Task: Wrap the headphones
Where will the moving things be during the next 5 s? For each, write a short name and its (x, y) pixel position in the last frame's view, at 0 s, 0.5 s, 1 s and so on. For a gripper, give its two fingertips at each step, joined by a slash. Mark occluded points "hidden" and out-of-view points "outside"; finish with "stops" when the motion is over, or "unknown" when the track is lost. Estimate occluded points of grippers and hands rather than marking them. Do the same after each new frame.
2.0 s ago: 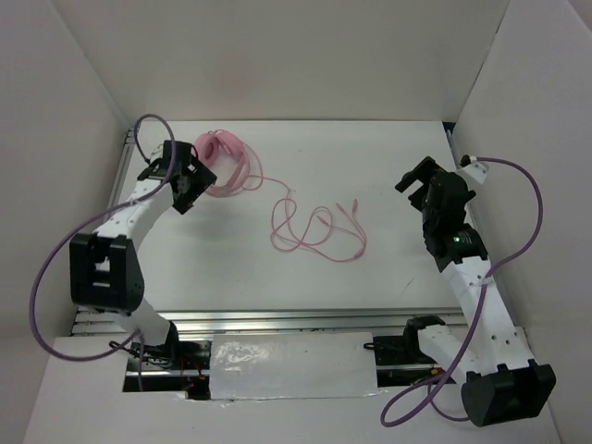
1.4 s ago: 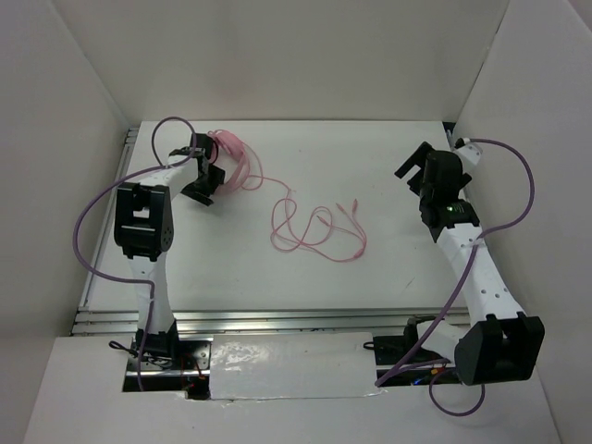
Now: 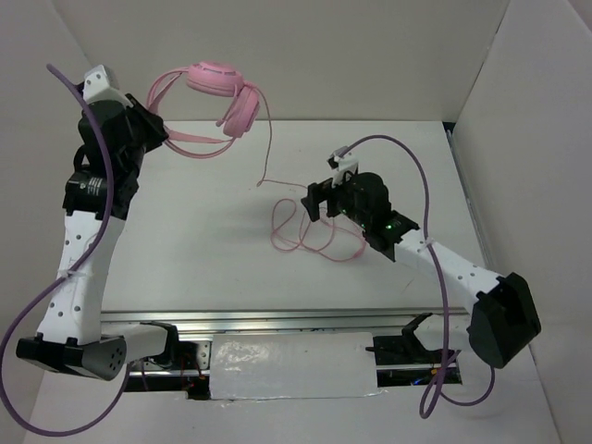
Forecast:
pink headphones: (207, 106) (185, 77) (180, 90) (204, 143) (246, 198) (279, 228) (282, 237) (276, 210) (257, 139) (235, 133) (244, 176)
pink headphone cable: (304, 212) (301, 209) (294, 210) (294, 221) (303, 222) (310, 201) (320, 200) (320, 210) (306, 215) (295, 207) (299, 222)
robot's left gripper: (155, 119)/(160, 117) (112, 75)/(118, 72) (114, 100)/(120, 96) (154, 161)/(159, 158) (204, 186)/(209, 185) (253, 207)/(256, 209) (250, 202)/(254, 205) (244, 183)/(248, 186) (201, 123)/(206, 122) (175, 141)/(180, 139) (192, 189)/(197, 187)
robot's right gripper: (302, 200)/(329, 186) (264, 213)/(289, 202) (289, 232)/(289, 232) (293, 225)/(293, 225) (272, 161)/(272, 161) (297, 94)/(297, 94) (348, 102)/(348, 102) (327, 170)/(327, 170) (281, 218)/(281, 218) (274, 236)/(274, 236) (283, 190)/(283, 190)

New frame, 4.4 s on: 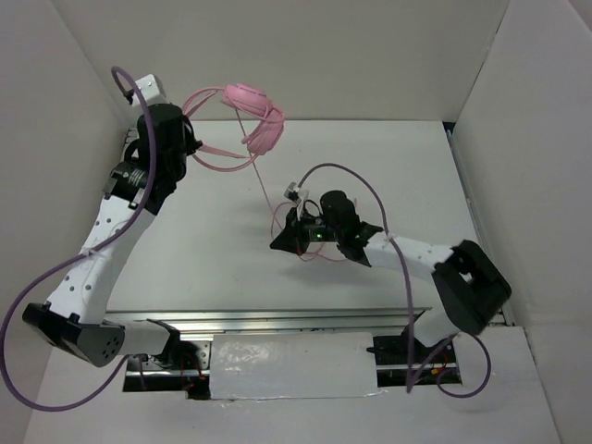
pink headphones: (237, 125) (239, 164) (258, 208) (276, 227) (279, 251) (279, 242) (283, 209) (282, 178) (277, 177) (271, 191) (265, 147)
pink headphone cable: (294, 203) (298, 219) (302, 230) (306, 232) (311, 237) (311, 231) (310, 219) (308, 211) (308, 205) (325, 199) (312, 188)
robot's left gripper: (180, 131)/(185, 129) (184, 173)/(189, 170) (216, 207)/(220, 207) (232, 219)/(236, 220) (245, 224)/(248, 226) (244, 226)/(247, 228) (241, 183)/(245, 184) (235, 156)/(239, 156) (231, 160)/(235, 161) (225, 176)/(229, 176) (222, 127)/(226, 126)
robot's right gripper: (270, 244)/(270, 244) (285, 201)/(285, 201) (280, 191)/(280, 191) (282, 195)/(283, 194) (280, 203)/(292, 178) (283, 198)/(299, 176) (302, 195)/(321, 180) (288, 215)/(305, 203) (297, 182)/(297, 182) (360, 149)/(360, 149) (331, 182)/(331, 182)

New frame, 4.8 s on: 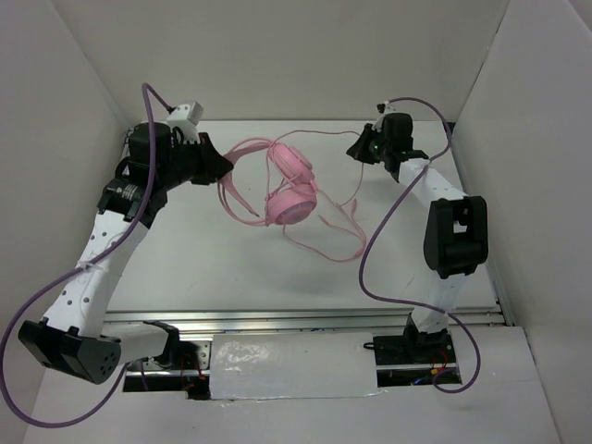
pink headphones: (273, 183) (254, 98) (223, 126) (266, 194) (297, 240) (302, 227) (307, 130) (239, 78) (215, 112) (254, 189) (284, 241)
pink headphone cable: (323, 193) (298, 181) (283, 201) (308, 218) (326, 230) (324, 225) (311, 169) (268, 143) (263, 165) (293, 199) (305, 223)
robot's left gripper: (228, 163)/(232, 164) (207, 109)/(210, 106) (179, 143)/(182, 141) (216, 207)/(220, 206) (256, 216)/(260, 218) (272, 185)/(275, 188) (254, 90)/(259, 92) (188, 56)/(194, 55) (153, 121)/(157, 119) (195, 172)/(199, 171) (255, 225)/(258, 227)
robot's right gripper: (348, 152)/(348, 152) (291, 239)/(291, 239) (291, 240)/(291, 240) (313, 154)/(313, 154) (321, 149)/(321, 149) (290, 188)/(293, 182) (253, 221)/(258, 211) (285, 269)/(285, 269) (317, 228)/(317, 228) (332, 165)/(332, 165) (311, 149)/(311, 149)

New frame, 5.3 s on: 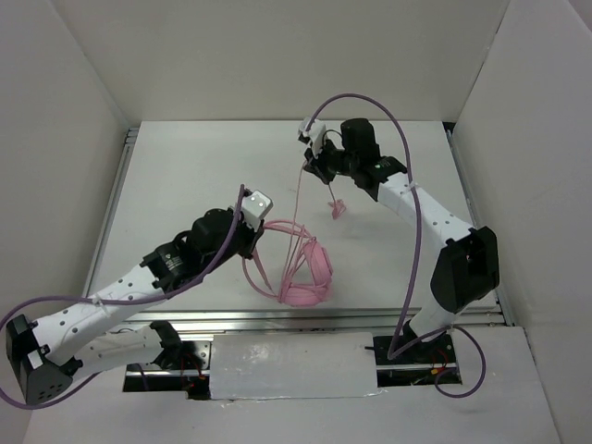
pink headphones: (291, 265) (295, 207) (305, 153) (296, 131) (288, 142) (281, 144) (276, 143) (276, 145) (267, 137) (249, 129) (247, 166)
pink headphone cable: (303, 236) (300, 202) (295, 159) (286, 143) (284, 150) (276, 153) (277, 151) (275, 148) (270, 149) (263, 155) (261, 181)
robot's left gripper: (260, 227)/(263, 230) (248, 170)/(252, 172) (242, 105)/(248, 107) (230, 89)/(236, 91) (218, 106)/(224, 108) (212, 106)/(218, 107) (209, 109)/(215, 110) (211, 108)/(217, 109) (208, 107)/(214, 109) (190, 105)/(195, 105) (193, 156)/(198, 156)
robot's right gripper: (304, 168)/(304, 168) (288, 198)/(294, 189) (252, 208)/(258, 197) (235, 207)/(240, 194) (255, 187)/(274, 176) (287, 198)/(312, 191) (267, 229)/(284, 209) (239, 191)/(240, 191) (254, 217)/(254, 217) (294, 252)/(294, 252) (310, 223)/(310, 223)

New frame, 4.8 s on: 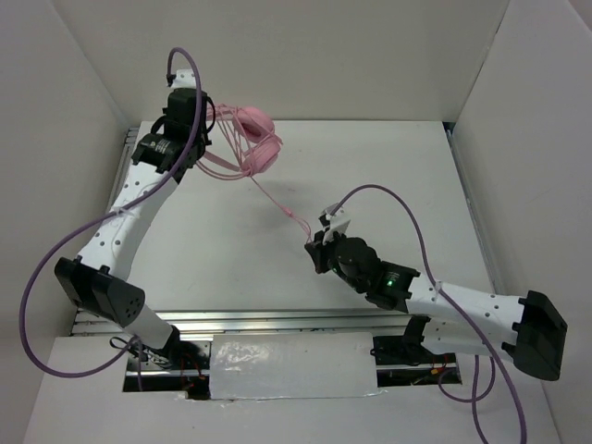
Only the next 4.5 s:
pink headphones: (241, 142) (258, 209) (279, 237) (285, 252) (279, 253) (268, 230) (231, 182) (212, 172) (207, 170) (207, 170)
pink headphone cable: (258, 165) (267, 211) (285, 233) (291, 247) (285, 249) (272, 224) (229, 174) (212, 168) (207, 166) (207, 166)
robot's left gripper: (187, 131)/(192, 130) (210, 201)/(215, 202) (242, 224)/(246, 225) (251, 229)/(255, 230) (245, 228)/(248, 229) (232, 215)/(235, 216) (192, 182)/(195, 181) (175, 179)/(177, 177) (161, 182)/(176, 173) (145, 183)/(170, 164)
robot's right gripper: (307, 244)/(307, 244) (304, 200)/(304, 200) (291, 191)/(291, 191) (289, 223)/(291, 212) (288, 220)/(297, 193) (277, 181)/(289, 161) (292, 169)/(311, 160) (317, 176)/(343, 169) (330, 181)/(358, 176) (346, 181)/(374, 183)

